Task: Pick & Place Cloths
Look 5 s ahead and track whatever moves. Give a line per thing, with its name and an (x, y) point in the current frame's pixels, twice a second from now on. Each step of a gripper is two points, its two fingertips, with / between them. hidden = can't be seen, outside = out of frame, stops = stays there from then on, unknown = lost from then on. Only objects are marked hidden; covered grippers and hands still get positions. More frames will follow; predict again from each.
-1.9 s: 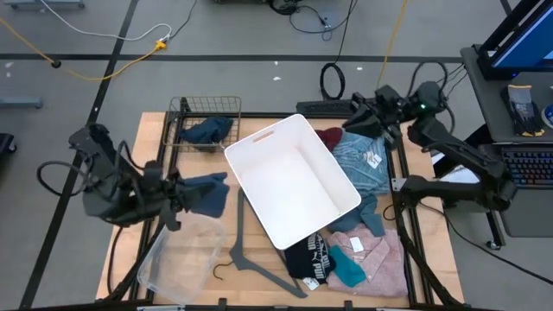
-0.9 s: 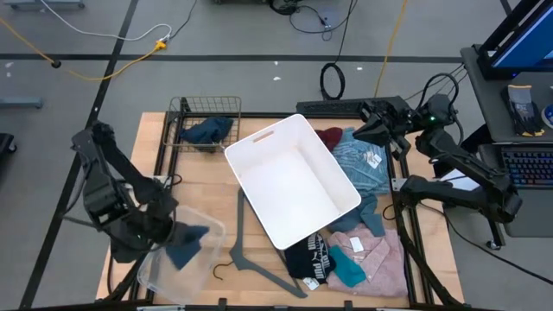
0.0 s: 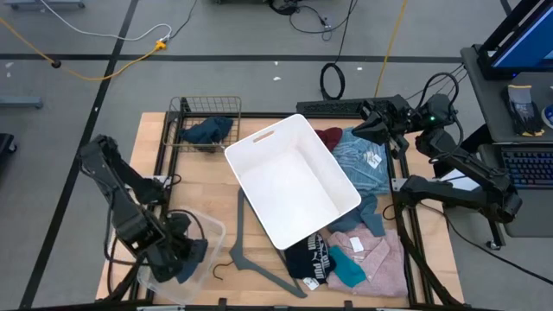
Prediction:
robot's left gripper: (192, 252)/(192, 252) (189, 250)/(197, 252) (198, 237)/(205, 239) (216, 213)/(217, 214) (221, 201)/(221, 201) (226, 194)/(226, 195) (230, 196)/(231, 196) (230, 196)/(231, 196) (231, 194)/(232, 195) (235, 188)/(235, 189) (235, 184)/(235, 185)
robot's right gripper: (353, 131)/(353, 130) (353, 131)/(352, 130) (354, 142)/(353, 141) (381, 165)/(380, 164) (416, 183)/(414, 182) (422, 183)/(420, 182) (400, 172)/(400, 172) (394, 161)/(394, 161) (404, 168)/(404, 168) (406, 184)/(406, 184) (399, 187)/(399, 187)

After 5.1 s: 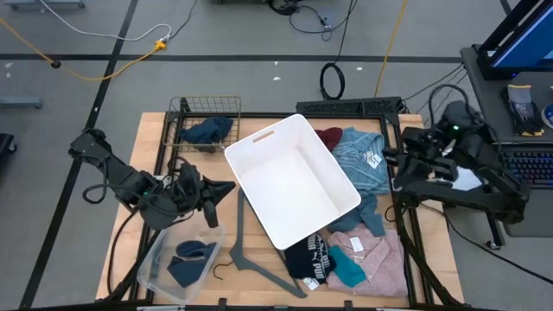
robot's left gripper: (236, 182)/(236, 183) (245, 174)/(245, 175) (244, 171)/(244, 171) (230, 176)/(230, 176) (214, 180)/(214, 181) (209, 178)/(209, 179) stops
robot's right gripper: (393, 184)/(393, 184) (375, 198)/(375, 198) (374, 203)/(374, 203) (380, 210)/(380, 210) (378, 214)/(379, 212) (384, 221)/(389, 213) (385, 221)/(392, 211) (381, 223)/(387, 213) (377, 227)/(383, 218) (379, 224)/(380, 222) (388, 218)/(388, 218)

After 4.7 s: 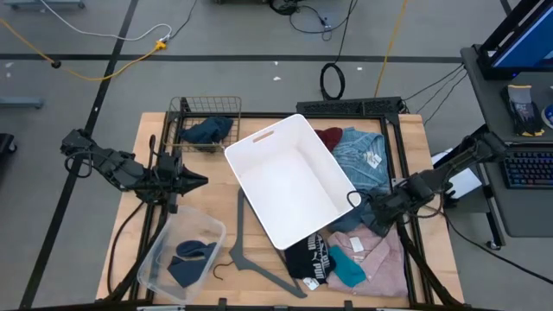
steel blue sock: (359, 213) (361, 216) (363, 219) (347, 236) (323, 237) (309, 223) (295, 210) (287, 201) (289, 197) (282, 193) (260, 200)
robot's left gripper: (209, 180)/(209, 182) (210, 180)/(210, 182) (218, 185)/(218, 187) (223, 182)/(223, 184) (237, 190)/(234, 200) (246, 193)/(238, 210) (264, 201)/(255, 221) (285, 211)/(276, 232) (294, 206)/(287, 225) (292, 214)/(291, 217) (265, 241)/(265, 242)
robot's right gripper: (381, 222)/(381, 222) (388, 218)/(388, 217) (380, 218)/(380, 218) (366, 231)/(366, 230) (337, 231)/(337, 231) (314, 221)/(313, 221) (294, 199)/(294, 199) (291, 186)/(291, 186) (285, 177)/(285, 177) (282, 171)/(281, 171) (275, 156)/(272, 154)

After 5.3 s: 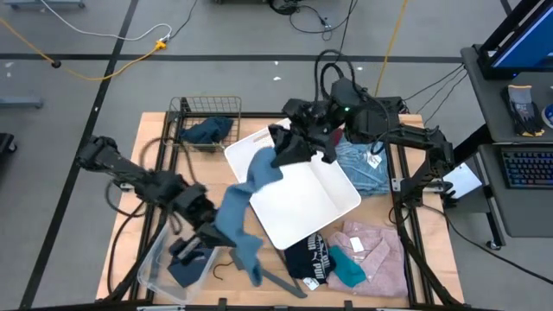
steel blue sock: (243, 206) (223, 208) (203, 211) (191, 220) (192, 237) (193, 246) (192, 240) (192, 234) (189, 234) (188, 237) (191, 241)
robot's left gripper: (234, 246)/(234, 246) (205, 225)/(204, 225) (201, 202)/(201, 202) (193, 211)/(193, 211) (197, 234)/(197, 234) (203, 246)/(203, 246) (230, 247)/(230, 247) (209, 231)/(209, 231) (193, 242)/(193, 242) (194, 252)/(194, 252) (199, 259)/(199, 259)
robot's right gripper: (274, 165)/(269, 164) (293, 223)/(289, 221) (318, 253)/(314, 249) (326, 225)/(323, 220) (343, 202)/(342, 196) (345, 202)/(343, 196) (346, 204)/(344, 198) (345, 204)/(344, 198) (339, 209)/(337, 203) (338, 209)/(337, 203) (341, 215)/(339, 209)

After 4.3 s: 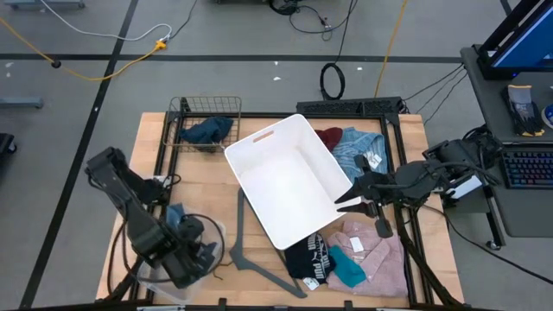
steel blue sock: (187, 235) (190, 239) (192, 244) (195, 248) (193, 252) stops
robot's left gripper: (193, 248)/(193, 248) (198, 258)/(198, 258) (200, 257)/(202, 258) (185, 257)/(197, 265) (204, 233)/(215, 239) (220, 215)/(228, 221) (221, 197)/(229, 209) (219, 195)/(227, 208) (218, 199)/(226, 212) (216, 205)/(223, 219) (216, 208)/(222, 223)
robot's right gripper: (338, 209)/(337, 203) (340, 212)/(338, 206) (345, 218)/(343, 212) (352, 217)/(350, 211) (366, 200)/(364, 194) (376, 186)/(376, 181) (374, 238)/(372, 234) (372, 260)/(371, 255) (367, 277)/(368, 265) (358, 277)/(363, 267) (351, 276)/(357, 267)

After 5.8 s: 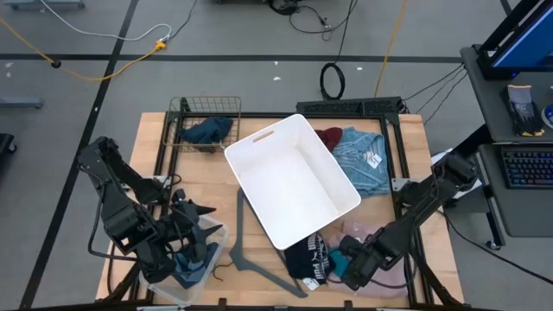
teal sock: (345, 265) (344, 263) (334, 260) (322, 249) (312, 239) (303, 233) (290, 230) (261, 237) (232, 243) (206, 246) (196, 237)
robot's left gripper: (216, 209)/(222, 225) (217, 212)/(222, 227) (228, 225)/(232, 241) (257, 227)/(257, 245) (289, 225)/(289, 242) (304, 223)/(305, 238) (302, 231)/(302, 235) (288, 247)/(288, 247) (245, 257)/(245, 257) (201, 250)/(201, 251) (188, 244)/(188, 244)
robot's right gripper: (353, 272)/(355, 268) (351, 266)/(351, 266) (342, 263)/(342, 263) (332, 248)/(332, 248) (314, 239)/(314, 239) (305, 230)/(305, 230) (302, 223)/(302, 223) (315, 245)/(312, 242) (332, 263)/(325, 258) (337, 267)/(330, 262) (336, 248)/(331, 244)

